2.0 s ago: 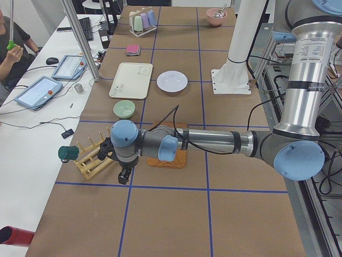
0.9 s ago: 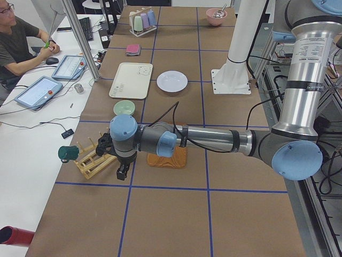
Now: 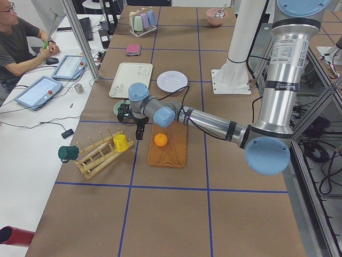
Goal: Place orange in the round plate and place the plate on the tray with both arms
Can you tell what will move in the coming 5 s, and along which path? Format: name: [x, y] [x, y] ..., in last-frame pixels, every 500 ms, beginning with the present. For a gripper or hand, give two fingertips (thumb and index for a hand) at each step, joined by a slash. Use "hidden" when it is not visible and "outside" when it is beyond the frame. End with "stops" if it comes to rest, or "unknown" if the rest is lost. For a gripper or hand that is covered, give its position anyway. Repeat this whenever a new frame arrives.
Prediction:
orange: [161, 140] [161, 140] [161, 140] [161, 140] [161, 140] [161, 140] [161, 140] [161, 139] [157, 120] [157, 105] [164, 95]
human hand on the right: [50, 47]/[52, 52] [50, 47]/[52, 52] [50, 47]/[52, 51] [43, 43]/[44, 45] [26, 33]/[25, 32] [8, 23]/[5, 18] [13, 24]/[9, 20] [21, 27]/[18, 23] [17, 22]/[13, 16] [14, 19]/[11, 12] [14, 19]/[11, 12]
robot's left gripper: [143, 137]/[146, 123] [149, 134]/[153, 122] [153, 143]/[157, 131] [155, 148]/[160, 136] [155, 144]/[159, 132] [156, 145]/[160, 133] [157, 146]/[161, 134] [158, 145]/[161, 136] [157, 132]/[160, 123] [150, 102]/[153, 94] [159, 88]/[161, 81]
robot's right gripper: [168, 4]/outside [169, 8]/[169, 5] [169, 14]/[168, 12] [169, 16]/[169, 14] stops

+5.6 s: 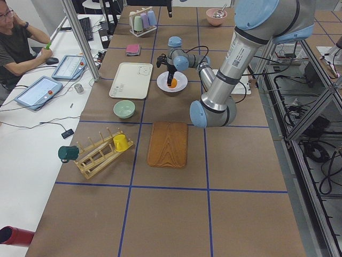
human hand on the right: [14, 19]/[11, 12] [14, 19]/[11, 12] [13, 16]/[9, 10] [17, 23]/[14, 21] [28, 48]/[26, 50] [31, 55]/[30, 59] stops
robot's left gripper: [169, 86]/[171, 80] [173, 85]/[175, 79] [173, 85]/[176, 77] [167, 86]/[171, 78] [151, 95]/[156, 86] [142, 107]/[149, 98] [136, 122]/[144, 112] [134, 134]/[143, 124] [134, 139]/[144, 128] stops
robot's right gripper: [170, 18]/[170, 17] [169, 22]/[168, 21] [166, 29]/[165, 28] [162, 34]/[161, 34] [161, 40]/[160, 40] [160, 49]/[158, 48] [163, 63]/[162, 62] [168, 71]/[168, 69] [171, 75]/[172, 73] [173, 76]/[174, 75] [174, 78]/[174, 78]

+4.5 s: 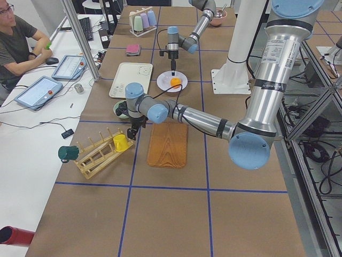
orange: [176, 83] [174, 85] [169, 85] [163, 85] [157, 84] [149, 82] [141, 79] [135, 79] [130, 79] stops
round white plate: [172, 81] [171, 83] [167, 82] [162, 81] [157, 80] [151, 77] [144, 74] [138, 74] [133, 75] stops
robot's right gripper: [173, 76]/[174, 75] [174, 78]/[174, 78] [174, 78]/[174, 78] [166, 74]/[166, 74] [156, 70]/[157, 70] [152, 68]/[153, 68] [145, 65]/[146, 65] [138, 64]/[139, 64] [135, 66]/[136, 66] [135, 68]/[136, 68] [139, 63]/[144, 63]

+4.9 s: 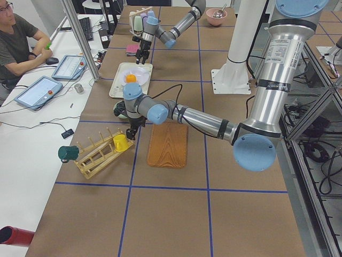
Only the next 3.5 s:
robot's left gripper: [134, 139]/[143, 127] [133, 139]/[142, 127] [133, 137]/[142, 125] [130, 143]/[139, 130] [129, 152]/[137, 138] [130, 155]/[138, 140] [130, 156]/[138, 141] [131, 158]/[139, 143]
robot's right gripper: [137, 65]/[142, 65] [144, 54]/[148, 54] [154, 38]/[157, 37] [166, 31]/[167, 29] [173, 26]/[174, 23] [175, 21]/[174, 18] [171, 11]/[170, 6] [165, 6]/[165, 1]

